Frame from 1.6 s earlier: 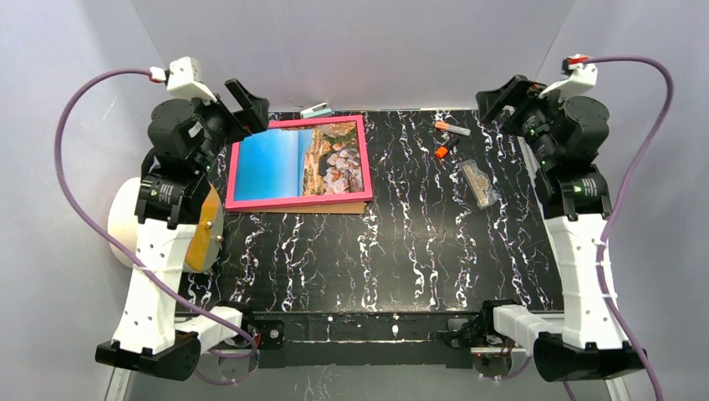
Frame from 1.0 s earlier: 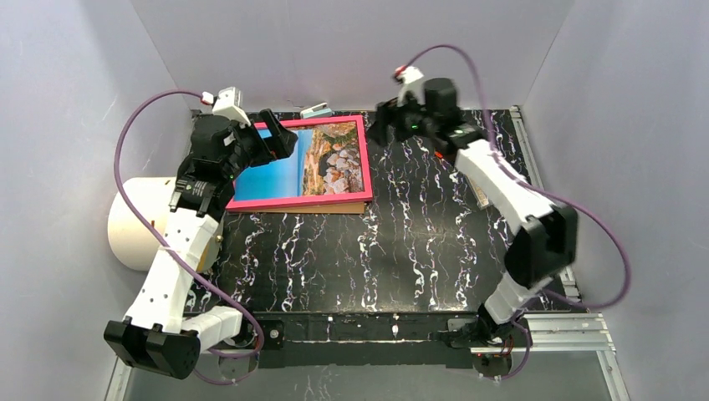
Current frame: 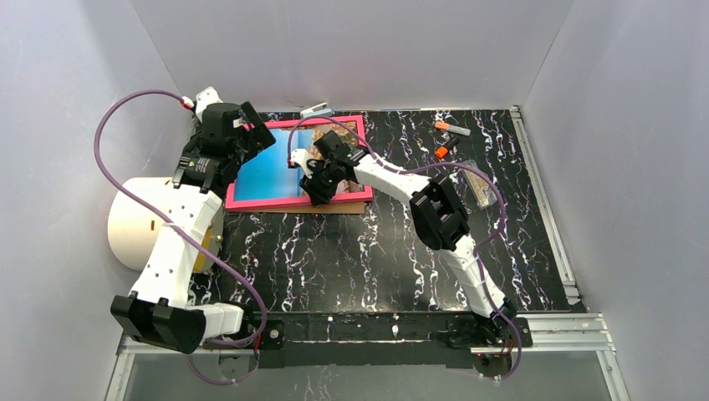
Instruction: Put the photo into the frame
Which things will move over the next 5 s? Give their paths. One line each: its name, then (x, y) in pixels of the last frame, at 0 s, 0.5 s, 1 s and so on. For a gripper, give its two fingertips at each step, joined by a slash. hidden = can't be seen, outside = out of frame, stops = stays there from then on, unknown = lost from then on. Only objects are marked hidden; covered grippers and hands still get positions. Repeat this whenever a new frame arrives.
pink wooden picture frame: (299, 162) (300, 164) (301, 167) (327, 169) (332, 167) (337, 180) (329, 175) (334, 180) (337, 177) (331, 162) (348, 153)
seaside photo: (299, 162) (300, 164) (301, 167) (316, 192) stops
robot's left gripper: (234, 153)/(266, 133) (232, 160)/(265, 141) (231, 166)/(263, 145) (241, 192)/(270, 169) (265, 200)/(289, 177) (287, 188)/(301, 174) (294, 177)/(298, 171) (295, 179)/(298, 173) (294, 181)/(298, 174) (285, 169)/(302, 139) (277, 124)/(297, 98)
robot's right gripper: (313, 204)/(316, 195) (307, 207)/(309, 200) (307, 208)/(308, 203) (314, 206)/(316, 200) (316, 200)/(319, 194) (315, 205)/(318, 201) (309, 204)/(322, 193) (299, 204)/(318, 184) (313, 198)/(318, 190) (315, 177)/(319, 171) (348, 132)/(355, 127)

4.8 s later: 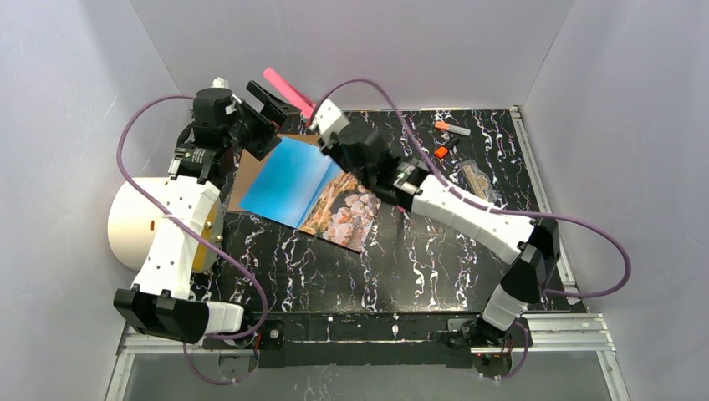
pink wooden picture frame: (340, 146) (364, 167) (389, 187) (400, 205) (398, 215) (401, 224) (401, 224) (401, 224) (409, 221) stops
robot's left gripper: (280, 137)/(299, 108) (277, 130)/(298, 108) (287, 174)/(309, 154) (295, 196)/(320, 180) (298, 205)/(322, 191) (298, 206)/(321, 195) (297, 207)/(321, 195) (294, 208)/(318, 198) (290, 210)/(315, 199) (284, 212)/(310, 203) (283, 214)/(309, 205)
robot's right gripper: (336, 145)/(342, 140) (370, 120)/(377, 119) (417, 166)/(421, 169) (439, 193)/(442, 196) (443, 219)/(447, 222) (452, 220)/(462, 229) (463, 213)/(479, 225) (427, 219)/(443, 229) (442, 209)/(460, 218) (439, 207)/(457, 212) (366, 209)/(384, 213)

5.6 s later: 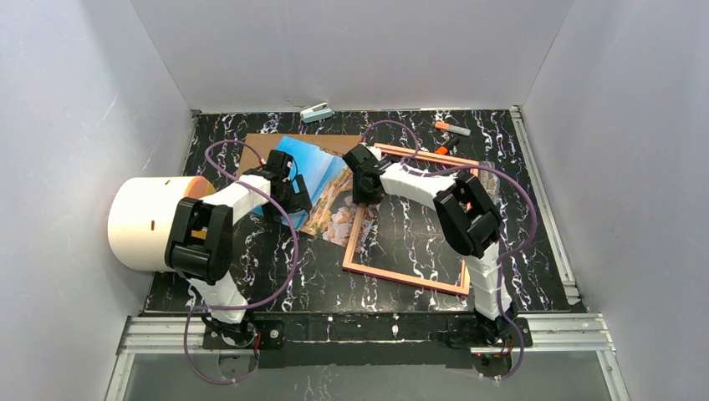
pink wooden picture frame: (415, 218) (422, 217) (434, 218) stops
seaside photo: (317, 193) (317, 193) (317, 193) (317, 193) (317, 193) (317, 193) (319, 190) (324, 183) (325, 179) (318, 179) (291, 185)
robot's left gripper: (281, 221)/(307, 211) (281, 221)/(307, 211) (280, 220)/(306, 211) (262, 187)/(293, 177) (264, 182)/(294, 173) (242, 189)/(272, 172) (240, 185)/(269, 166) (239, 181)/(268, 162) (245, 183)/(274, 164) (241, 173)/(270, 152) (234, 166)/(263, 143)
robot's right gripper: (359, 203)/(367, 203) (365, 210)/(372, 209) (373, 217)/(384, 215) (348, 192)/(367, 190) (336, 210)/(356, 202) (314, 246)/(324, 224) (313, 231)/(318, 217) (313, 210)/(317, 202) (322, 204)/(326, 197) (319, 204)/(319, 204) (295, 213)/(295, 213)

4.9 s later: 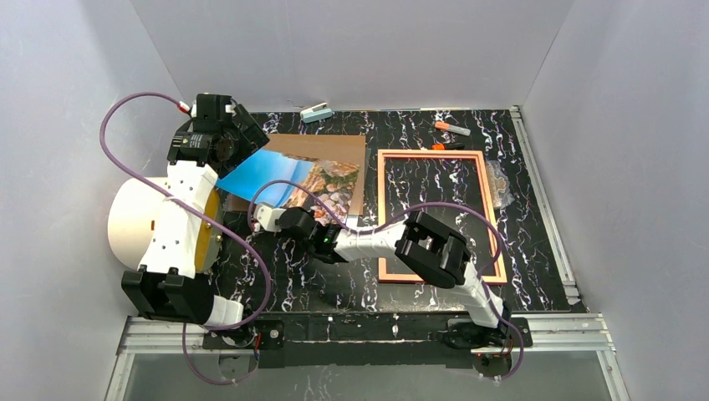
seaside photo: (288, 188) (302, 170) stops
robot's left gripper: (234, 165)/(263, 142) (240, 169)/(268, 146) (247, 171)/(275, 149) (261, 176)/(286, 159) (297, 208)/(305, 205) (287, 213)/(294, 211) stops
robot's right gripper: (295, 211)/(295, 211) (310, 196)/(310, 196) (298, 208)/(307, 186) (333, 218)/(348, 211) (355, 220)/(369, 224) (352, 221)/(365, 225) (344, 219)/(358, 225) (340, 220)/(352, 228) stops

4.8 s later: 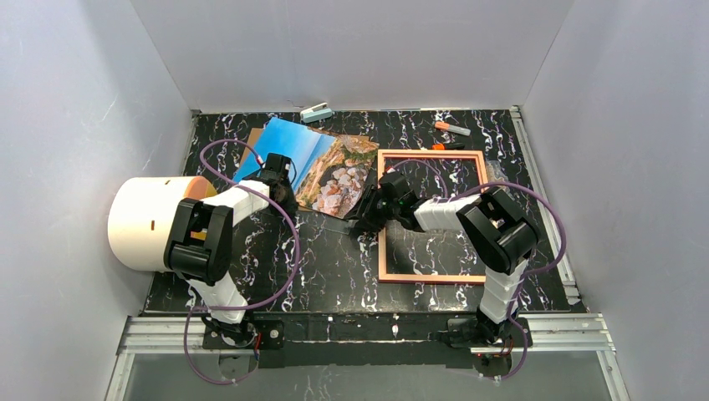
seaside photo: (307, 167) (305, 167) (305, 167) (308, 163) (310, 158) (313, 153) (311, 150) (308, 152) stops
clear plastic sheet: (307, 185) (307, 184) (307, 184) (309, 178) (312, 172) (314, 165) (333, 163) (362, 166) (386, 171) (403, 171) (412, 173)
robot's left gripper: (289, 213)/(294, 211) (288, 213)/(294, 211) (289, 214)/(294, 212) (288, 214)/(294, 212) (284, 205)/(295, 202) (262, 189)/(293, 174) (265, 192)/(294, 172) (277, 210)/(303, 187) (284, 227)/(307, 202) (322, 239)/(333, 207) (351, 229)/(352, 197)
robot's right gripper: (346, 217)/(356, 224) (340, 216)/(349, 222) (337, 218)/(344, 226) (336, 222)/(338, 225) (338, 224)/(338, 224) (331, 195)/(331, 195) (349, 191)/(349, 191) (383, 200)/(383, 200) (403, 200)/(403, 200) (413, 201)/(413, 201) (415, 201)/(415, 201)

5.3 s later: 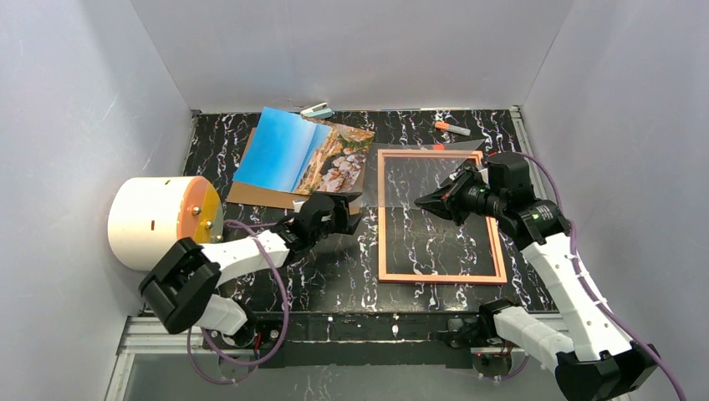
pink wooden picture frame: (436, 215) (436, 215) (436, 215) (436, 215) (436, 215) (436, 215) (436, 215) (434, 212) (418, 213) (402, 215) (385, 217)
clear plastic sheet: (414, 175) (422, 179) (421, 159) (383, 143) (310, 142) (297, 160) (297, 161) (296, 156) (299, 144) (302, 131) (306, 117)
robot's left gripper: (362, 211)/(360, 193) (372, 186)/(372, 185) (388, 157)/(388, 155) (353, 133)/(353, 132) (304, 127)/(305, 126) (285, 132)/(286, 131) (285, 131)/(287, 131) (283, 128)/(285, 127) (268, 115)/(269, 115) (259, 116)/(261, 115) (290, 103)/(292, 103)
robot's right gripper: (417, 201)/(417, 201) (424, 200)/(425, 205) (445, 182)/(451, 205) (456, 165)/(465, 186) (405, 191)/(425, 204) (379, 206)/(395, 208) (375, 211)/(392, 210) (378, 211)/(384, 210) (356, 200)/(362, 200) (317, 201)/(333, 206) (363, 129)/(380, 144)

